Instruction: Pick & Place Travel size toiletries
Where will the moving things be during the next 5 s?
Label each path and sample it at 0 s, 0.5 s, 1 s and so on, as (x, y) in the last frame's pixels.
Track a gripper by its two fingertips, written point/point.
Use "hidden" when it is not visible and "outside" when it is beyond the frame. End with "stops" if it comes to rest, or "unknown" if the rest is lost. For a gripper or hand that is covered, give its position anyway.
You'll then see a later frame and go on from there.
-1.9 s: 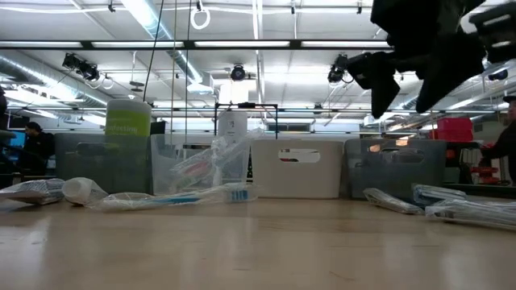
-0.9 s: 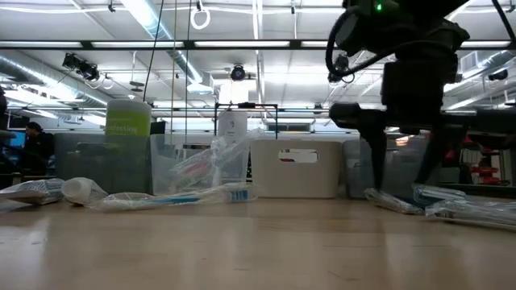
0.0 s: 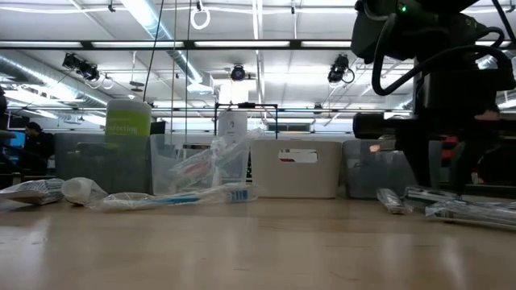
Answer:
blue wrapped razor: (432, 197) (445, 197) (422, 148) (339, 50) (306, 42) (291, 47) (289, 73) (294, 100) (292, 115) hidden hidden
robot's right gripper: (450, 212)/(428, 209) (443, 207)/(432, 205) (424, 165)/(414, 163) (343, 61)/(336, 62) (304, 46)/(301, 49) (286, 52)/(286, 55) (285, 73)/(286, 77) (290, 102)/(292, 105) (290, 115)/(292, 119) (291, 115)/(300, 128) (293, 72)/(297, 85)

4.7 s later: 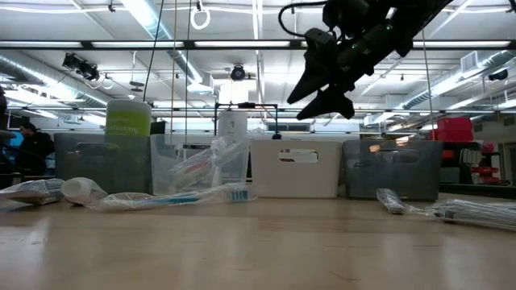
robot's right gripper: (289, 103)/(297, 118) (300, 47)/(300, 57) outside/(325, 5) (377, 32)/(371, 37) (416, 66)/(407, 69) (446, 66)/(434, 70) (407, 83)/(375, 88) (388, 101)/(354, 103) (414, 162)/(368, 160) (414, 182)/(370, 178) (414, 203)/(373, 198)

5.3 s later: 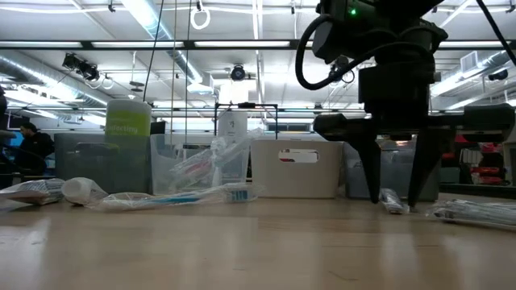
clear plastic toiletry packet: (393, 202) (395, 201) (398, 187) (382, 93) (380, 97) (383, 126) (385, 146) (386, 171) (384, 188) stops
robot's right gripper: (413, 207)/(378, 202) (406, 206)/(388, 204) (406, 192)/(390, 190) (392, 105)/(378, 105) (368, 94)/(361, 96) (380, 121)/(376, 122) (381, 143)/(380, 144) (386, 154)/(384, 156) (386, 152)/(383, 155) (361, 106)/(358, 113) (380, 66)/(370, 76)

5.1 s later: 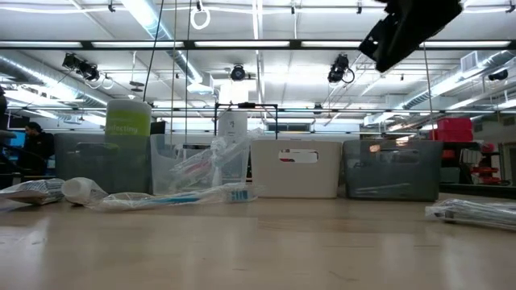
clear plastic toiletry packet: (479, 207) (479, 207) (478, 204) (477, 200) (448, 180) (412, 155) (376, 130) (374, 153) (381, 188) stops
robot's right gripper: (393, 60)/(381, 70) (479, 85)/(431, 109) outside/(477, 188) outside/(488, 214) (513, 217)/(497, 214) (441, 144)/(434, 147) (370, 125)/(370, 126) (374, 146)/(377, 147) (360, 112)/(367, 117) (353, 49)/(354, 63) (346, 24)/(341, 40)

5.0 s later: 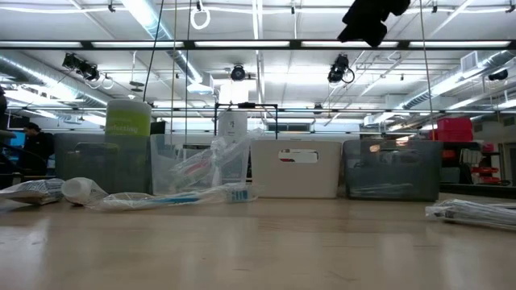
robot's right gripper: (346, 24)/(341, 40) (381, 11)/(372, 25) (455, 57)/(439, 67) (483, 60)/(427, 92) (464, 23)/(414, 62) (441, 84)/(403, 104) (447, 140)/(423, 151) (495, 190)/(470, 196) (497, 198)/(473, 201) (505, 225)/(485, 222) (502, 226)/(494, 224)

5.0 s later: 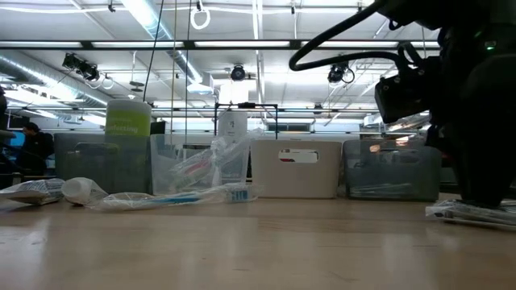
clear plastic toiletry packet: (489, 210) (455, 144) (407, 111) (383, 118) (386, 137) (389, 156) (391, 170) (390, 177) (389, 184) stops
robot's right gripper: (502, 226)/(494, 224) (456, 150)/(451, 153) (376, 94)/(375, 98) (368, 118)/(368, 119) (377, 143)/(377, 144) (377, 157)/(377, 160) (376, 151)/(376, 160) (352, 101)/(351, 112) (386, 62)/(380, 75) (439, 38)/(427, 50) (438, 20)/(435, 23)

